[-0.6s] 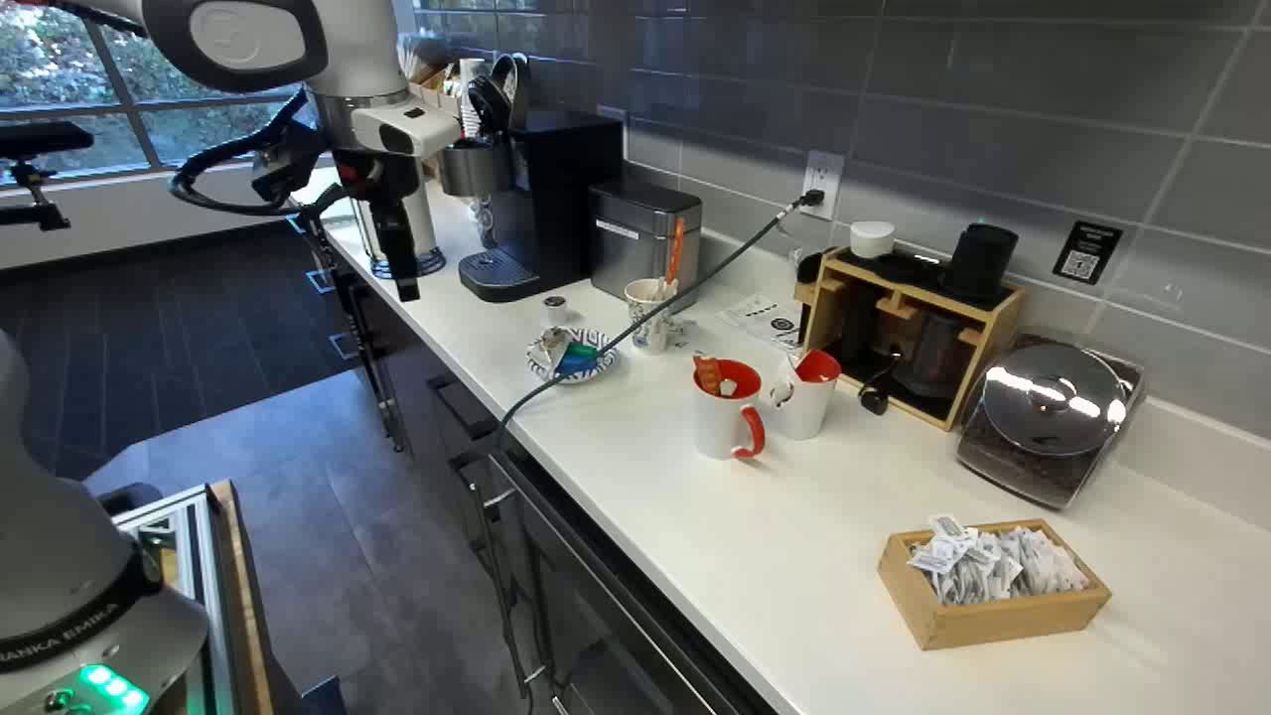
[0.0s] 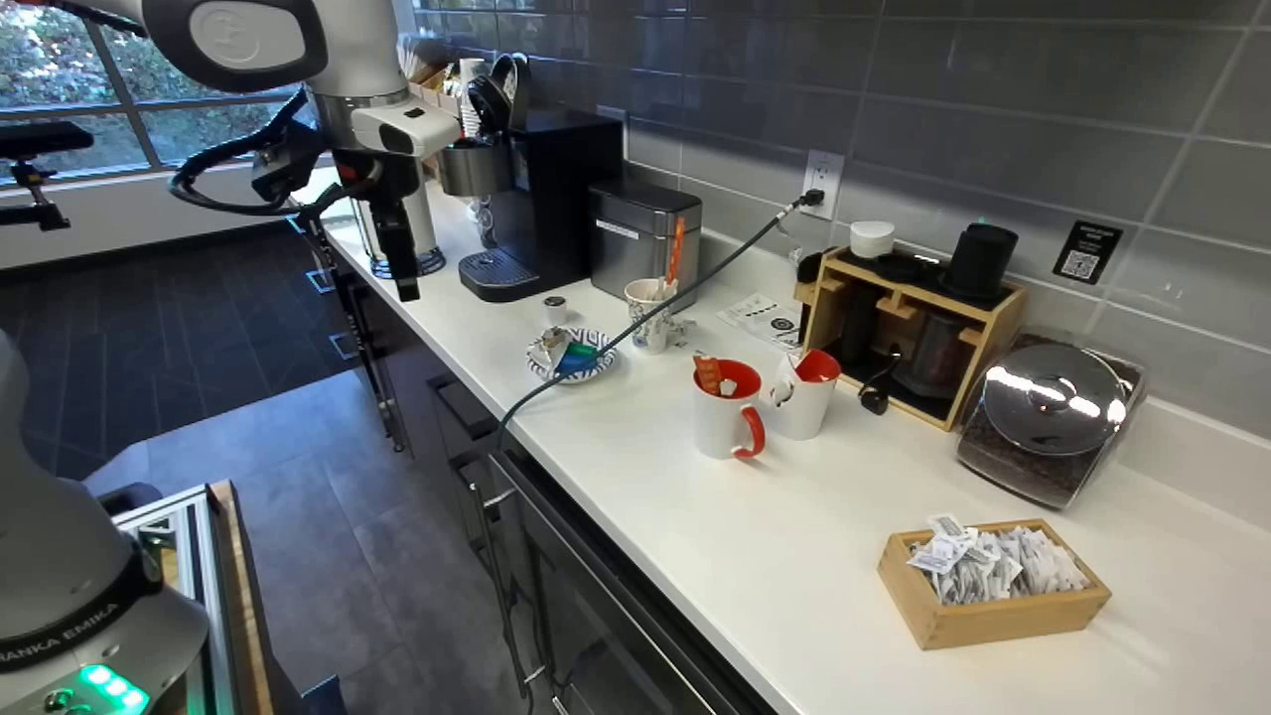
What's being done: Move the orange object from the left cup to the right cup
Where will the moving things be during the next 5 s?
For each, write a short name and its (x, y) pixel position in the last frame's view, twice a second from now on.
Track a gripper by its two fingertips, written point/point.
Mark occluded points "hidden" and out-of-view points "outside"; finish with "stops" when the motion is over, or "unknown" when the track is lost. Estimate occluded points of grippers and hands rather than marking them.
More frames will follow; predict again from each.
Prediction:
gripper: (412, 300)/(400, 265) (413, 300)/(401, 265) (486, 252)/(465, 223) (556, 213)/(524, 198) (582, 211)/(540, 195) (595, 189)/(547, 168) (595, 200)/(540, 173) (607, 221)/(555, 193) (622, 201)/(569, 183) (661, 211)/(610, 202) (684, 225)/(635, 218)

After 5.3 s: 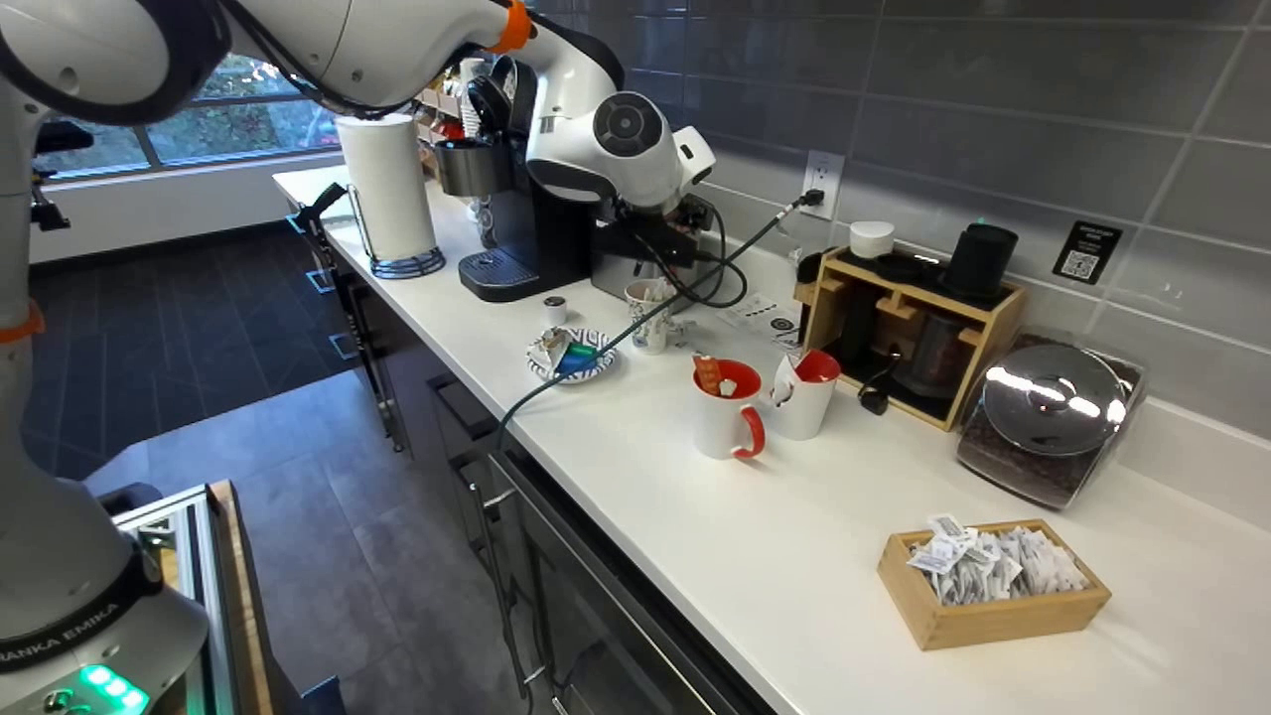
long orange packet: (671, 276) (671, 276) (663, 270) (658, 243) (658, 209) (678, 196) (723, 246) (753, 293) (767, 323) (759, 379) (759, 379)
gripper: (692, 231)/(645, 224) (698, 232)/(674, 228) (691, 221)/(688, 220) (684, 189)/(681, 188) (693, 137)/(690, 135) (725, 114)/(721, 112) (788, 166)/(785, 162) (789, 225)/(786, 222) (808, 243)/(802, 237) (783, 250)/(755, 222) (682, 242)/(646, 207)

